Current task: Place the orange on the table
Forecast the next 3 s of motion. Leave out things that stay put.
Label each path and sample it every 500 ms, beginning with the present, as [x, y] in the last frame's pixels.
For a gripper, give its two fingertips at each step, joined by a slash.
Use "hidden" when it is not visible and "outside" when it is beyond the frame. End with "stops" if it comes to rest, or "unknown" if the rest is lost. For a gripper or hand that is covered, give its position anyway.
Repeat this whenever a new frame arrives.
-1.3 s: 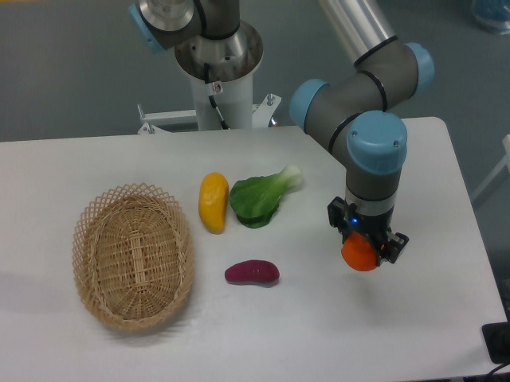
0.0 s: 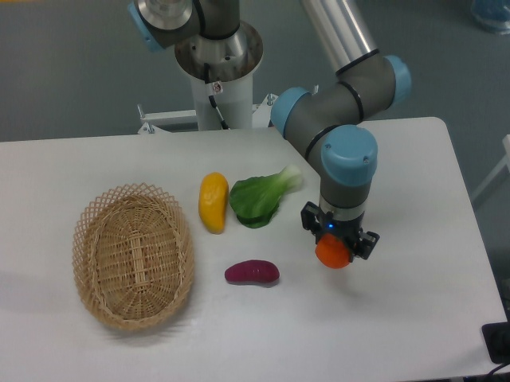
orange fruit: [333, 249] [311, 251] [301, 254] stops
gripper: [346, 256]/[327, 246] [316, 257]/[299, 247] [319, 262]/[286, 241] [325, 263]/[289, 241] [366, 261]/[324, 241] [378, 249]/[335, 227] [387, 247]/[344, 224]

